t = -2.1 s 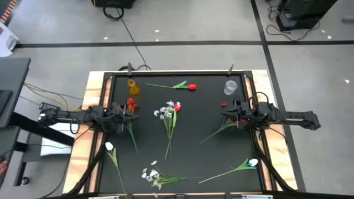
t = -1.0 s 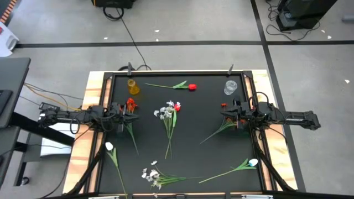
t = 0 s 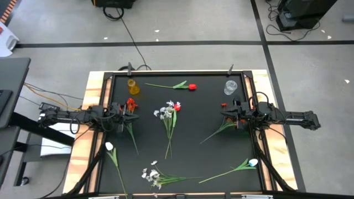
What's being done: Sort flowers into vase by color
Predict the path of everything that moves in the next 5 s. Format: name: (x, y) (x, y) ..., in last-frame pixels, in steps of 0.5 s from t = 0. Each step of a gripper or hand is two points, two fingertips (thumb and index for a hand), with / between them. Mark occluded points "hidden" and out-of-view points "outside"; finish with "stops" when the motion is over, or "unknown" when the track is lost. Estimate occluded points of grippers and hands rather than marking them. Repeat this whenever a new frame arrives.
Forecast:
left gripper: (139, 118)/(139, 116) (139, 116)/(139, 114) (138, 114)/(138, 112) (138, 111)/(138, 109) (138, 107)/(138, 106) (143, 104)/(143, 103) (146, 104)/(146, 102) (149, 107)/(149, 106) (151, 110)/(151, 108) (152, 112)/(152, 111) (152, 113)/(152, 111)
right gripper: (221, 114)/(221, 112) (221, 113)/(221, 111) (221, 112)/(221, 110) (223, 105)/(224, 103) (226, 98)/(227, 96) (222, 90)/(225, 86) (215, 93)/(220, 86) (210, 108)/(215, 101) (212, 122)/(217, 115) (217, 133)/(223, 127) (220, 131)/(226, 125)

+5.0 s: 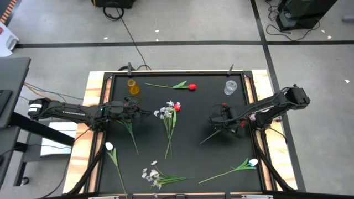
red poppy bunch: (229, 122) (230, 122) (229, 121) (227, 121) (224, 121) (221, 122) (216, 121) (202, 117) (191, 109) (205, 86) (218, 63)
right gripper: (220, 131)/(226, 125) (222, 129)/(224, 127) (222, 129)/(224, 128) (221, 130)/(223, 129) (219, 132)/(221, 131) (217, 134)/(219, 133) (215, 135)/(217, 134) (200, 131)/(201, 129) (189, 125)/(189, 123) (203, 101)/(204, 99) (218, 77)/(219, 76)

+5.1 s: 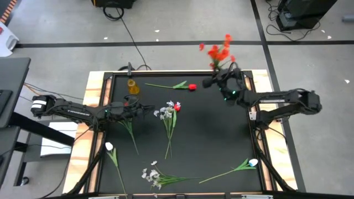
red poppy bunch: (220, 60) (232, 55) (237, 57) (237, 62) (236, 64) stops
left gripper: (155, 107)/(155, 106) (155, 105)/(155, 103) (154, 103)/(154, 102) (154, 103)/(154, 101) (154, 103)/(154, 102) (153, 103)/(153, 101) (150, 102)/(150, 99) (151, 100)/(151, 95) (154, 98)/(154, 92) (156, 96)/(157, 88) (158, 93)/(159, 86)
right gripper: (220, 74)/(221, 72) (228, 69)/(230, 68) (234, 71)/(235, 70) (234, 75)/(235, 74) (233, 76)/(235, 75) (230, 78)/(235, 74) (229, 81)/(233, 75) (224, 87)/(228, 81) (218, 95)/(221, 88) (211, 102)/(215, 96) (209, 108)/(213, 101)

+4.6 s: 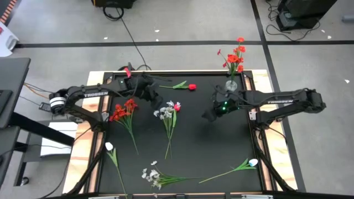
red tulip: (177, 86) (177, 86) (177, 86) (177, 86) (177, 86) (177, 85) (177, 85) (178, 82) (180, 80) (183, 78) (187, 78)
left gripper: (157, 95)/(158, 87) (158, 93)/(159, 86) (159, 91)/(161, 84) (161, 88)/(162, 82) (161, 88)/(162, 83) (161, 87)/(162, 84) (162, 86)/(162, 85) (164, 86)/(163, 85) (166, 87)/(166, 85) (171, 89)/(170, 88) (177, 92)/(177, 90)
right gripper: (210, 104)/(213, 98) (209, 109)/(212, 103) (209, 114)/(212, 108) (209, 119)/(211, 113) (208, 119)/(211, 112) (208, 118)/(211, 112) (208, 118)/(210, 111) (208, 117)/(211, 111) (210, 117)/(212, 111) (210, 116)/(213, 109) (204, 104)/(206, 98)
human hand: outside outside outside (145, 194)/(150, 183) (146, 194)/(151, 184) (146, 194)/(151, 184) (145, 194)/(151, 185) (142, 196)/(146, 189) (139, 198)/(143, 191) outside outside

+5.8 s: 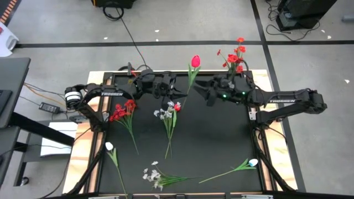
red tulip: (192, 76) (192, 76) (192, 75) (206, 73) (228, 68) (242, 64) (243, 63) (241, 67) (239, 70) (239, 72) (238, 73)
left gripper: (188, 96)/(188, 94) (188, 96)/(188, 94) (188, 96)/(188, 94) (186, 92)/(186, 89) (185, 90)/(185, 87) (185, 90)/(185, 86) (184, 89)/(185, 86) (184, 89)/(184, 86) (184, 89)/(184, 86) (183, 90)/(183, 86) (178, 92)/(178, 87)
right gripper: (193, 87)/(195, 81) (191, 85)/(192, 81) (189, 83)/(190, 81) (204, 80)/(205, 78) (226, 73)/(227, 72) (238, 68)/(240, 67) (239, 66)/(241, 65) (238, 71)/(240, 70) (236, 75)/(239, 73) (236, 76)/(241, 72) (241, 75)/(246, 71)

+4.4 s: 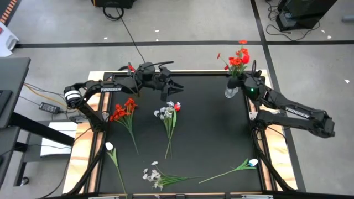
red tulip: (238, 71) (239, 73) (237, 74) (236, 75) (230, 77) stops
red poppy bunch: (126, 118) (126, 118) (126, 118) (126, 118) (126, 118) (126, 118) (126, 118) (126, 118) (127, 118) (129, 117) (135, 119)
left gripper: (184, 90)/(184, 87) (180, 90)/(180, 86) (171, 98)/(171, 93) (163, 106)/(163, 100) (150, 123)/(153, 117) (136, 138)/(140, 133) (130, 137)/(137, 134) (130, 134)/(136, 133) (132, 133)/(135, 132) (136, 132)/(138, 132) (136, 135)/(137, 135)
right gripper: (235, 76)/(240, 73) (240, 75)/(246, 71) (242, 76)/(247, 72) (243, 78)/(248, 74) (241, 78)/(246, 74) (239, 79)/(244, 75) (233, 91)/(238, 86) (228, 105)/(232, 99) (228, 114)/(232, 108) stops

